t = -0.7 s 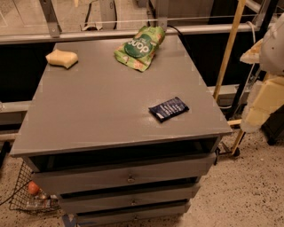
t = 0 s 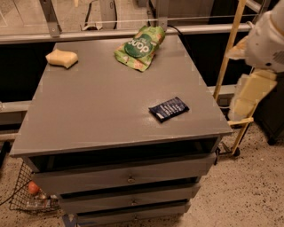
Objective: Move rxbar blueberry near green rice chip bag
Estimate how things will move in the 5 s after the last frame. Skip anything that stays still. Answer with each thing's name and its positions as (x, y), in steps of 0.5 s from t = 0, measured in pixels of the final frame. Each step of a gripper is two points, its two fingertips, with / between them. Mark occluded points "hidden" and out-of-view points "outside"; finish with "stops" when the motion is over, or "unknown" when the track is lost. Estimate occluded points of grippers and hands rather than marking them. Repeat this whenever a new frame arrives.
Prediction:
dark blue rxbar blueberry: (169, 110) (169, 110) (169, 110) (169, 110) (169, 110) (169, 110) (174, 106) (181, 98) (187, 89) (182, 82) (177, 64)
robot gripper with yellow fingers: (234, 118)/(227, 55) (214, 116)/(203, 60) (194, 114)/(180, 66) (185, 121)/(170, 80) (177, 126)/(165, 96) (176, 121)/(167, 98) (179, 112)/(174, 95) (185, 104)/(180, 88) (191, 95)/(187, 79) (187, 88)/(183, 72) (181, 70)/(177, 55)

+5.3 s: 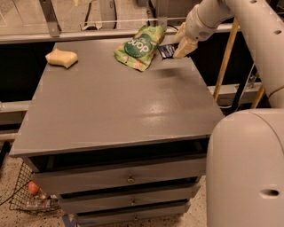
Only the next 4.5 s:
dark blue rxbar blueberry: (174, 51) (168, 53) (162, 56) (160, 60) (158, 62) (157, 63) (157, 65) stops
robot gripper with yellow fingers: (177, 57)/(173, 42) (171, 60)/(167, 45) (165, 62)/(161, 47) (163, 66)/(159, 51) (161, 68)/(157, 53) (160, 69)/(157, 51) (159, 73)/(157, 43) (159, 76)/(157, 37) (161, 79)/(158, 35) (166, 65)/(164, 17)

